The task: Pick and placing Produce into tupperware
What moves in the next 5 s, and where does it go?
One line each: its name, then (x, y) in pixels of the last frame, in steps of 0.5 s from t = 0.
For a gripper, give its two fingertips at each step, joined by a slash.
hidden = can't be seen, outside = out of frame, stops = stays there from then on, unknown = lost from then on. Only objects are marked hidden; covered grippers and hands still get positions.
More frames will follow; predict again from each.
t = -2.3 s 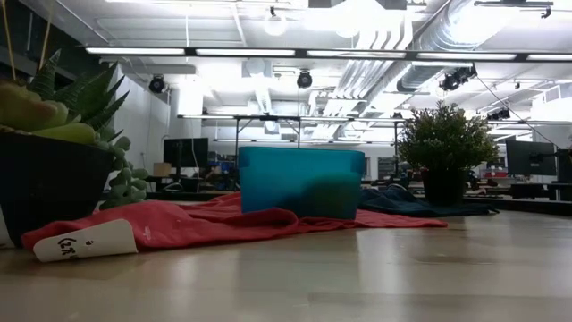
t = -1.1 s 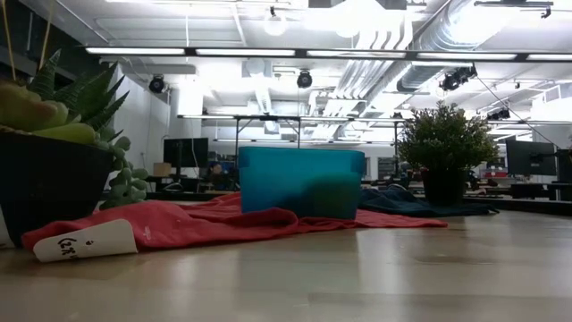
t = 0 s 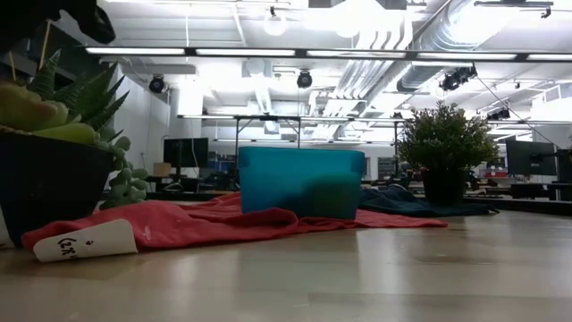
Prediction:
robot's left gripper: outside outside (137, 11)/outside (146, 53)/(129, 34) (150, 73)/(136, 56) stops
robot's right gripper: outside outside outside outside outside outside outside outside outside outside/(440, 4) (476, 7)/(458, 22)

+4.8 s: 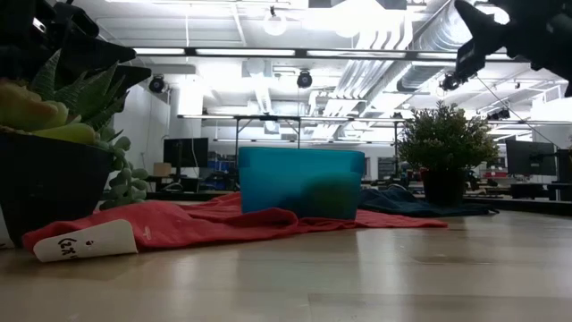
robot's right gripper: outside/(454, 2) (472, 33)/(458, 45) (455, 71)/(446, 80) stops

